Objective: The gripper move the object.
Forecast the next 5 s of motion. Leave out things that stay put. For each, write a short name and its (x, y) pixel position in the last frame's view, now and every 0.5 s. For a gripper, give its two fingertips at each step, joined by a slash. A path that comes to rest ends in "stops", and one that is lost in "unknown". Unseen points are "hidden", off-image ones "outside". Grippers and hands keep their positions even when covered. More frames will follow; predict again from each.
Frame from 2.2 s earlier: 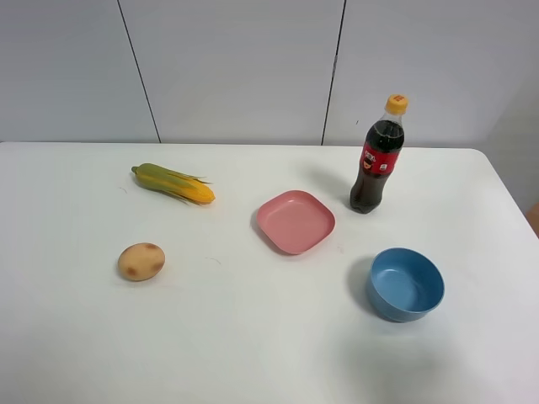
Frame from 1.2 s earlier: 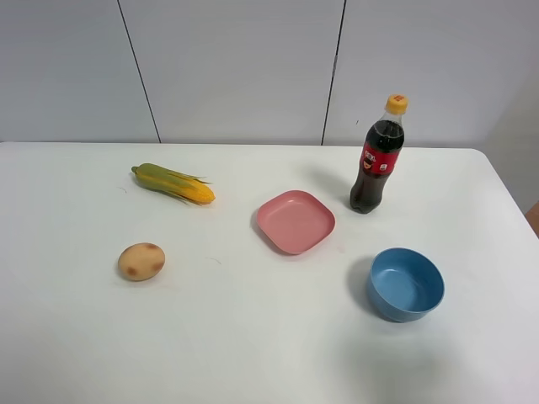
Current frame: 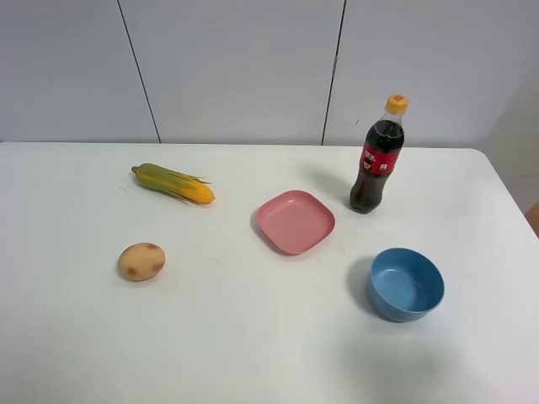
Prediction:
tan potato with brown spots: (141, 262) (141, 262) (141, 262) (141, 262) (141, 262) (141, 262) (141, 262) (157, 235) (177, 200) (216, 176) (330, 197)
black robot gripper: outside (14, 244)/(4, 228) (61, 250)/(54, 232) (108, 255)/(103, 235) (154, 260)/(153, 238) (161, 268)/(162, 247) (168, 277)/(171, 255) (185, 249)/(182, 226) (204, 210)/(195, 183) (244, 184)/(230, 155) (371, 215)/(354, 179)

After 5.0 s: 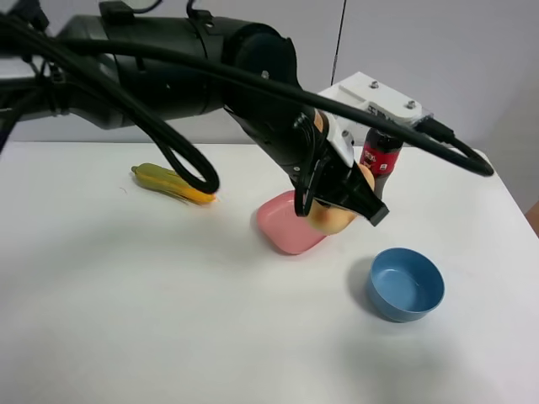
tan potato with brown spots: (339, 199) (365, 208) (393, 192) (417, 166) (419, 186) (421, 199) (412, 218) (400, 233) hidden (395, 216) (396, 215)
black robot gripper: (382, 217)/(364, 181) (399, 236)/(384, 192) (414, 231)/(403, 179) (437, 216)/(419, 164) (434, 237)/(420, 186) (435, 246)/(423, 200) (436, 250)/(430, 214) (438, 248)/(439, 223) (451, 233)/(452, 210) (423, 185)/(424, 158) (267, 129)/(268, 96)

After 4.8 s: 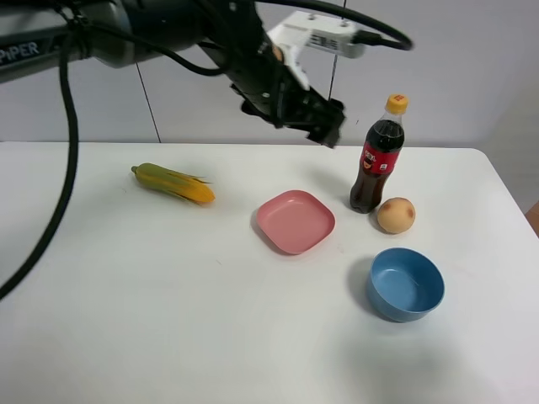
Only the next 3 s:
black robot gripper: (334, 141)/(340, 109) (135, 104)/(125, 71) outside outside outside outside outside

